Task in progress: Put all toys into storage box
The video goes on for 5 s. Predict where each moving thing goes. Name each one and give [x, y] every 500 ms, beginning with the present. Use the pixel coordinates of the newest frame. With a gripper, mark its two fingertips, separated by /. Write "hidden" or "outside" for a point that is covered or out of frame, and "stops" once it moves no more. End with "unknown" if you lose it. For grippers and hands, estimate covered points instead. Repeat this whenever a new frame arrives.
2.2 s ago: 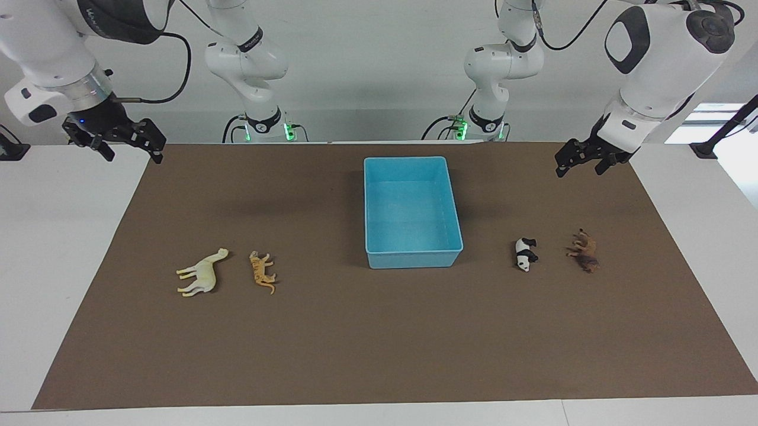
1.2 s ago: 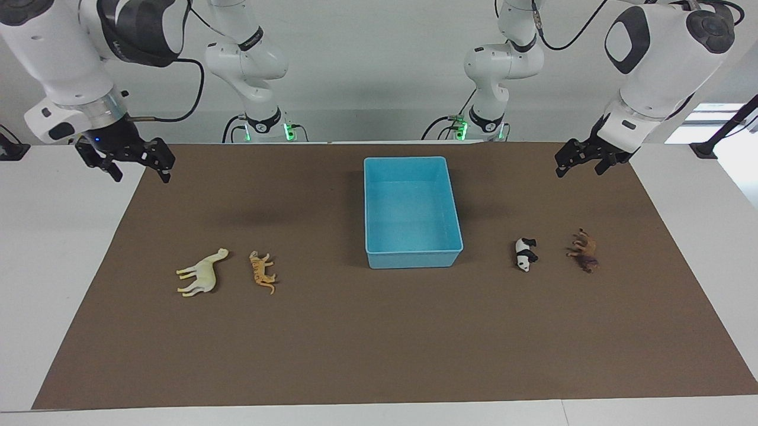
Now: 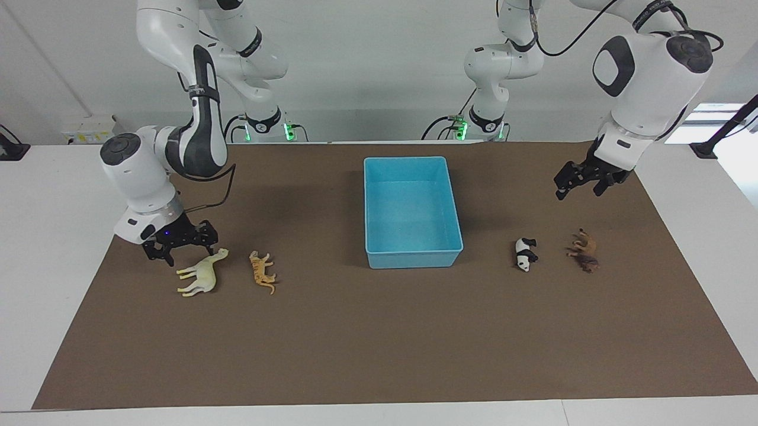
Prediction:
cream toy horse: [203, 273] [202, 274] [201, 275] [197, 273] [182, 256] [170, 230] [166, 220] [167, 219] [201, 214] [321, 201] [388, 204]
black and white toy panda: [525, 253] [525, 253] [525, 253] [525, 253] [526, 255] [528, 257] [501, 240] [446, 217] [415, 226] [407, 224] [407, 224]
robot's left gripper: [561, 204]/[594, 200] [530, 231]/[560, 227] [516, 238]/[546, 234] [513, 250]/[542, 247] [516, 251]/[535, 249] [516, 249]/[532, 247] [504, 233]/[521, 228] [414, 203]/[433, 196] [442, 210]/[471, 199] [571, 228]/[602, 222] [590, 259]/[619, 252]
robot's right gripper: [176, 268]/[212, 257] [183, 280]/[218, 269] [195, 280]/[211, 275] [194, 280]/[210, 274] [177, 257]/[195, 251] [163, 226]/[182, 221] [161, 222]/[180, 217] [161, 222]/[180, 216] [214, 216]/[233, 213] [331, 197]/[348, 196] [389, 207]/[404, 205]

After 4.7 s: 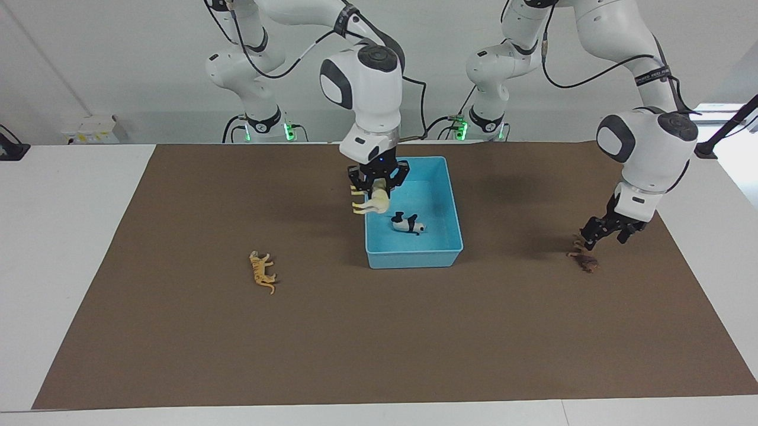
cream toy horse: [375, 198] [399, 209] [400, 214] [394, 212] [393, 212] stops
orange toy tiger: [262, 271] [262, 271] [262, 271] [262, 271] [262, 271] [262, 271] [262, 271] [262, 272] [262, 272] [274, 266] [318, 251]
brown toy lion: [584, 250] [584, 250] [584, 250] [585, 250] [586, 250] [588, 248] [535, 224] [457, 208] [434, 221] [434, 230] [434, 230]
robot's left gripper: [590, 246]/[620, 239] [582, 263]/[611, 256] [582, 267]/[608, 261] [581, 268]/[605, 262] [581, 268]/[601, 264] [585, 268]/[597, 265] [549, 241]/[561, 235] [447, 229]/[458, 223] [441, 222]/[464, 207] [524, 192]/[555, 180] [552, 183]/[588, 178]
robot's right gripper: [369, 200]/[385, 198] [397, 212]/[411, 210] [383, 205]/[415, 204] [311, 219]/[349, 218] [236, 261]/[274, 253] [229, 266]/[263, 254] [239, 275]/[272, 262] [245, 276]/[274, 264] [252, 276]/[271, 268] [264, 267]/[284, 259] [364, 230]/[384, 223]

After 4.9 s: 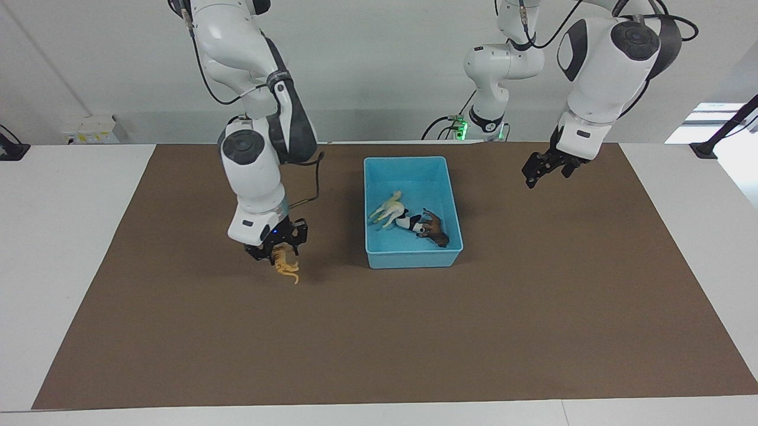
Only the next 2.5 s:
orange toy tiger: [283, 262] [405, 225] [401, 233] stops
robot's right gripper: [338, 240]/[359, 233] [393, 229]/[411, 222] [377, 224]/[410, 218] [299, 218]/[340, 217] [172, 193]/[216, 192] [136, 152]/[179, 153]

